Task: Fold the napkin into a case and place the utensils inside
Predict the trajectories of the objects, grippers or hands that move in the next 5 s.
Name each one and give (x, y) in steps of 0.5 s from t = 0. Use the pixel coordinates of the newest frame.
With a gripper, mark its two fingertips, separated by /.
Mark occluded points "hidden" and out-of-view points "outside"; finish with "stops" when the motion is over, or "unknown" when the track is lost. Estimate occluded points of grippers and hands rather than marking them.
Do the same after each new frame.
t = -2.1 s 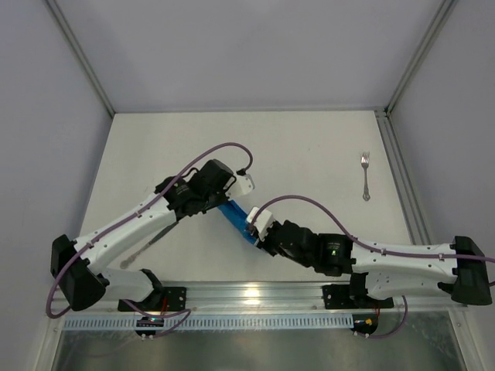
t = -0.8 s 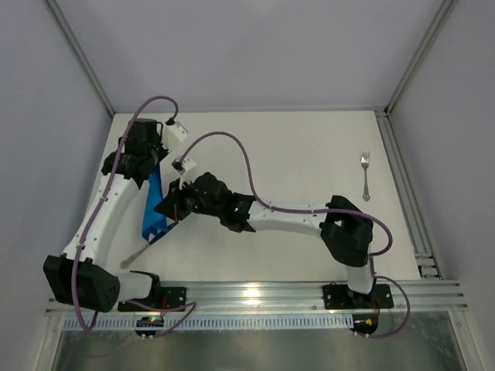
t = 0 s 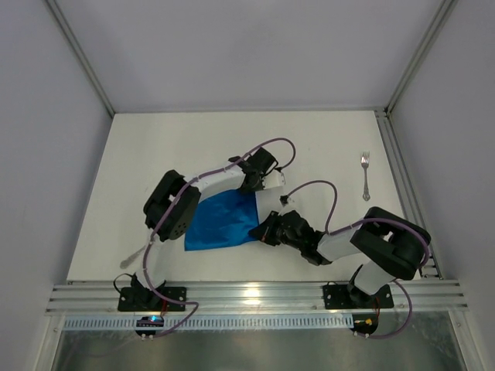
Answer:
blue cloth napkin: (222, 220) (225, 220) (225, 220) (225, 220) (225, 215) (248, 223) (256, 226) stops
robot's left gripper: (240, 185)/(241, 185) (247, 160)/(250, 175) (204, 155)/(214, 166) (183, 185)/(193, 192) (195, 189)/(196, 190) (248, 175)/(250, 180) (262, 172)/(264, 181) (283, 262)/(280, 273) (292, 262)/(291, 268) (294, 262)/(294, 262) (295, 256)/(295, 257)
robot's right gripper: (249, 233)/(249, 233) (253, 242)/(253, 242) (249, 235)/(262, 239) (279, 209)/(283, 210) (284, 197)/(288, 197) (298, 207)/(302, 208) (301, 222)/(307, 223) (300, 239)/(306, 240) (300, 243)/(305, 245) (301, 248)/(301, 248) (298, 246)/(298, 246)

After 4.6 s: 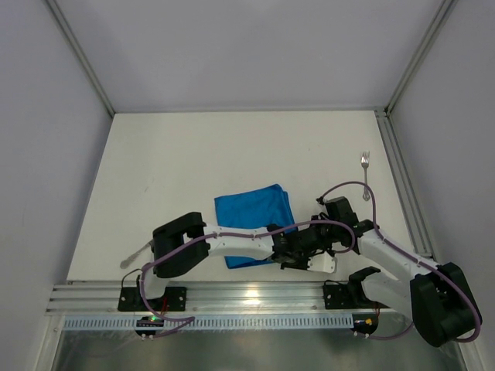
blue cloth napkin: (256, 226) (255, 226) (255, 228) (255, 228) (255, 228) (255, 224) (253, 213) (251, 201) (249, 193) stops
robot's left gripper: (294, 260)/(294, 260) (295, 257)/(295, 257) (283, 262)/(283, 265) (247, 240)/(248, 250) (235, 250)/(235, 260) (229, 255)/(229, 265) (228, 259)/(228, 260) (224, 229)/(224, 229) (222, 216)/(223, 222) (217, 217)/(218, 222) (232, 210)/(233, 214)
robot's right gripper: (299, 247)/(299, 247) (297, 247)/(297, 247) (296, 253)/(296, 253) (296, 250)/(296, 250) (293, 252)/(298, 254) (289, 207)/(291, 208) (283, 204)/(288, 206) (278, 185)/(278, 185) (283, 190)/(293, 192) (282, 218)/(286, 220) (281, 219)/(281, 219)

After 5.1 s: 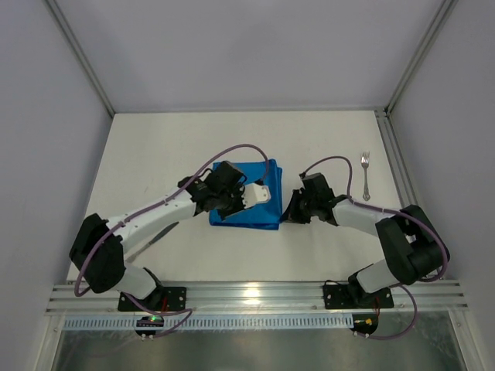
robot's left gripper: (236, 209)/(237, 213) (242, 215)/(243, 226) (257, 227)/(258, 241) (268, 232)/(270, 242) (270, 235)/(271, 235) (266, 226)/(266, 226) (261, 222)/(261, 222) (259, 216)/(259, 216) (259, 215)/(259, 215) (257, 216)/(257, 217) (255, 221)/(255, 221)
robot's right gripper: (281, 219)/(281, 219) (268, 224)/(268, 224) (268, 222)/(273, 225) (291, 225)/(296, 228) (297, 225)/(300, 227) (296, 224)/(296, 224) (273, 237)/(273, 237) (253, 229)/(253, 229) (245, 229)/(245, 229) (250, 231)/(250, 231) (249, 232)/(249, 232)

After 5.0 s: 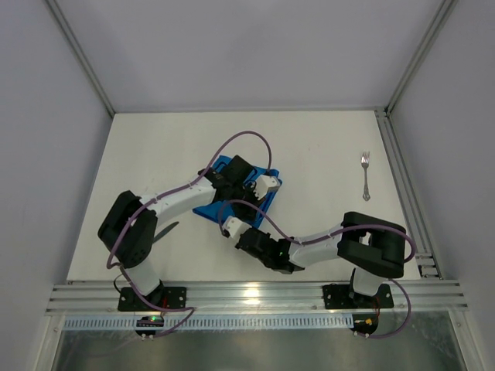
robot's left gripper: (255, 221)/(255, 221) (254, 221)/(254, 221) (250, 222)/(250, 223) (243, 233)/(243, 234) (237, 231)/(240, 240) (247, 225)/(249, 231) (245, 226)/(245, 227) (239, 230)/(239, 231) (235, 233)/(235, 233) (235, 232)/(236, 235) (245, 221)/(249, 231)
robot's right gripper: (249, 232)/(249, 232) (253, 231)/(254, 230) (268, 232)/(269, 231) (287, 200)/(294, 200) (275, 185)/(281, 186) (275, 191)/(281, 192) (274, 191)/(278, 191) (276, 191)/(276, 191) (275, 191)/(276, 191) (281, 177)/(286, 178) (271, 182)/(271, 182)

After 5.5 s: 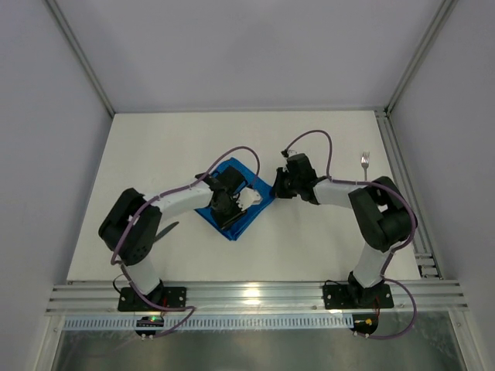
robot's left gripper: (225, 224)/(228, 230) (225, 228)/(228, 233) (238, 216)/(241, 221) (244, 235)/(246, 240) (246, 237)/(249, 242) (216, 191)/(223, 206) (180, 193)/(190, 198) (190, 207)/(193, 208) (184, 214)/(192, 221) (193, 221)/(193, 236) (198, 222)/(197, 235)
robot's right gripper: (271, 193)/(271, 193) (272, 186)/(272, 186) (272, 180)/(272, 180) (269, 197)/(269, 197) (271, 191)/(271, 191) (267, 180)/(269, 180) (266, 195)/(276, 196) (268, 188)/(270, 189) (270, 180)/(278, 181) (274, 178)/(282, 179) (271, 184)/(278, 185)

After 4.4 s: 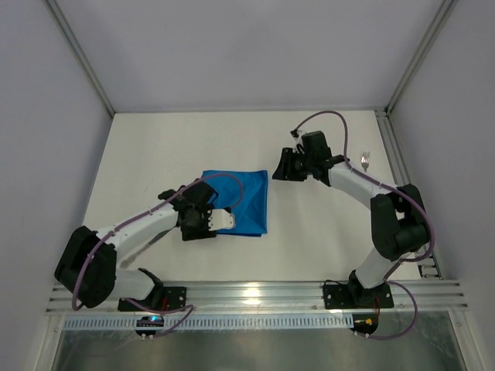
blue cloth napkin: (234, 203) (233, 203) (233, 203) (236, 201) (238, 204) (239, 205) (239, 206) (239, 206) (236, 207) (230, 209) (224, 216)
robot's left gripper: (193, 221)/(194, 237) (198, 222)/(197, 236) (196, 225)/(196, 225) (204, 227)/(204, 227) (205, 227)/(205, 227) (204, 231)/(204, 231) (205, 231)/(205, 231) (204, 231)/(204, 232) (202, 230)/(202, 230) (199, 224)/(200, 234) (189, 215)/(193, 228)
robot's right gripper: (273, 178)/(281, 178) (271, 184)/(279, 184) (268, 185)/(276, 185) (264, 224)/(269, 209) (248, 252)/(252, 231) (226, 240)/(233, 221) (228, 241)/(234, 223) (237, 233)/(240, 223) (245, 228)/(245, 228) (241, 232)/(241, 232) (226, 234)/(226, 234)

